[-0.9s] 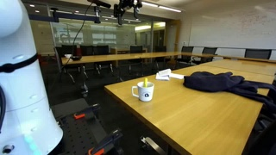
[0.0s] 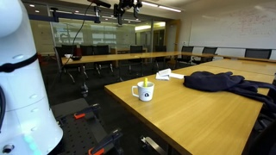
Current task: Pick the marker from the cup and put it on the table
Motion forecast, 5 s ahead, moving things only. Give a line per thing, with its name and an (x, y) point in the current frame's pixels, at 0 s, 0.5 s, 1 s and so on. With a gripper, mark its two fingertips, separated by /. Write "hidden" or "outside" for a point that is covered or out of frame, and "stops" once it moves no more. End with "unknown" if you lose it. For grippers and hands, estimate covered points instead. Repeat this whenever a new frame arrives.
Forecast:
yellow marker: (146, 88) (146, 88) (146, 88) (146, 88) (146, 88) (146, 88) (146, 88) (146, 88) (146, 86) (146, 82) (146, 79)
gripper: (136, 18)/(121, 24) (142, 32)/(127, 36) (151, 53)/(135, 56) (143, 63)/(129, 65) (146, 72)/(131, 73) (146, 74)/(131, 74) (148, 76)/(133, 77) (149, 84)/(139, 84) (149, 87)/(142, 87) (148, 87)/(145, 87) (147, 77)/(144, 77)

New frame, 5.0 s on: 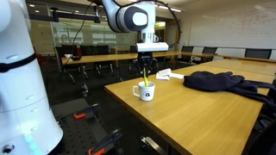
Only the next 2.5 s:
yellow marker: (146, 79) (157, 66) (166, 74) (170, 82) (171, 85) (171, 88)
gripper: (147, 77)/(144, 77) (155, 61)/(152, 62) (167, 70)/(165, 71) (170, 85)/(169, 86) (172, 88)/(170, 89) (171, 77)/(162, 80)

